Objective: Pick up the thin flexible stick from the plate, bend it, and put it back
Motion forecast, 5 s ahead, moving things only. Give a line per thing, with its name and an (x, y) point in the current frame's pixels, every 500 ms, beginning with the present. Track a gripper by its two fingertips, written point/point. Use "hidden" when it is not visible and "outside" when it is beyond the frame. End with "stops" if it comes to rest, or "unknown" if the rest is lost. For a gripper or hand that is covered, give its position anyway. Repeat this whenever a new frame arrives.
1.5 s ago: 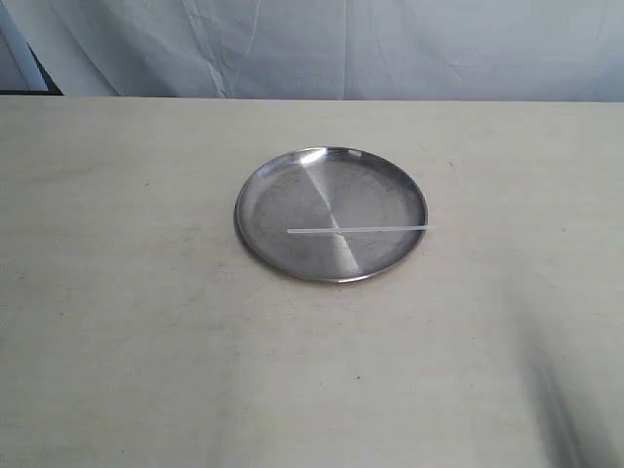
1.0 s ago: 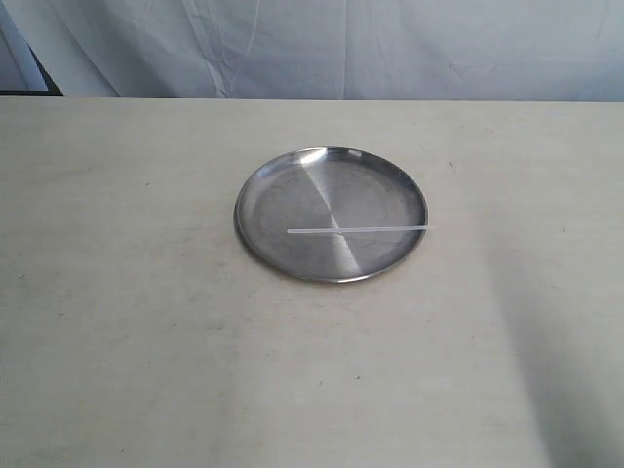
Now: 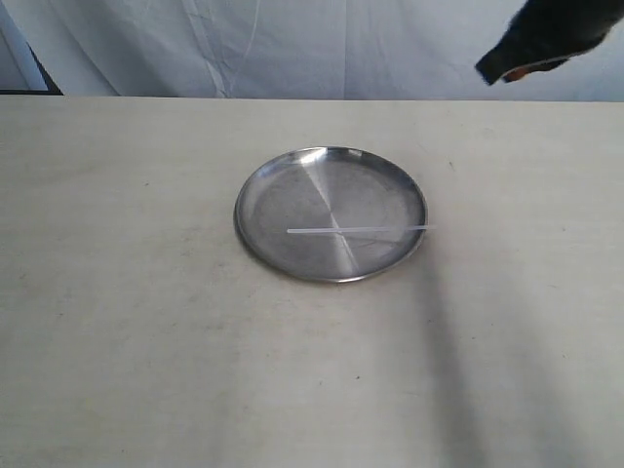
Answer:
thin translucent glow stick: (361, 229) (361, 229) (361, 229) (362, 223) (371, 192) (365, 138) (388, 177) (414, 197) (438, 205) (437, 211) (385, 218)
robot's left gripper: outside outside outside outside outside outside outside outside (168, 125)/(168, 125) (220, 111)/(219, 109) (373, 173)/(403, 150)
robot's right gripper: (513, 68)/(513, 68) (406, 185)/(431, 157) (398, 242)/(414, 210) (397, 251)/(409, 226) (394, 224)/(396, 221) (388, 166)/(392, 164) (410, 233)/(414, 231) (430, 322)/(433, 319) (429, 349)/(432, 345) (423, 310)/(426, 308) (368, 317)/(371, 314)

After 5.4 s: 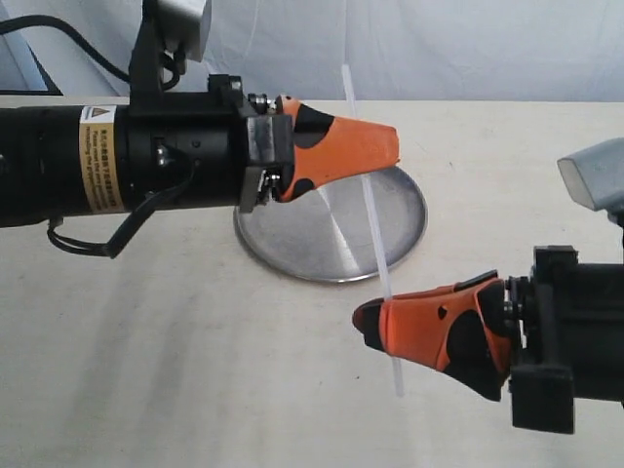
thin translucent glow stick: (376, 230) (372, 191) (392, 203) (419, 252) (431, 247) (444, 242) (443, 233) (433, 223) (425, 217) (421, 219) (420, 228)
robot's left gripper: (379, 151)/(395, 147) (393, 116)/(396, 116) (426, 139)/(429, 140) (448, 174)/(452, 176) (450, 191)/(453, 193) (460, 177)/(463, 178) (455, 148)/(458, 150) (448, 149)/(452, 153) (446, 132)/(449, 134) (441, 131)/(447, 136) (435, 95)/(439, 96)
robot's right gripper: (361, 324)/(364, 321) (362, 304)/(367, 300) (362, 295)/(387, 281) (355, 308)/(356, 307) (382, 303)/(383, 301) (434, 281)/(435, 280) (407, 294)/(409, 293) (378, 301)/(379, 300) (387, 345)/(421, 314) (407, 322)/(409, 321) (403, 346)/(404, 344)

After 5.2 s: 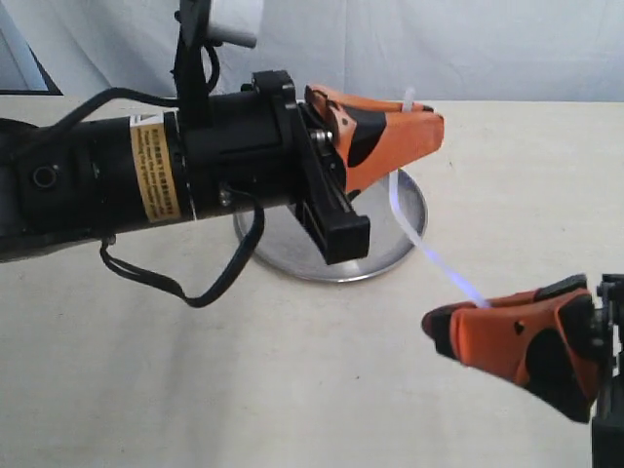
thin translucent glow stick: (423, 246) (444, 214) (431, 193) (415, 184) (426, 193) (433, 202) (374, 186) (331, 204) stops
robot's left gripper: (443, 140)/(446, 144) (438, 114)/(441, 118) outside (443, 42)/(455, 54) (347, 6)/(399, 69) (269, 20)/(292, 44) outside outside outside stops
robot's right gripper: (431, 326)/(432, 324) (484, 276)/(486, 275) (430, 273)/(431, 272) (420, 278)/(421, 277) (460, 265)/(461, 264) (456, 260)/(458, 259) (376, 213)/(378, 213) (353, 182)/(359, 180) (467, 177)/(468, 177) outside outside

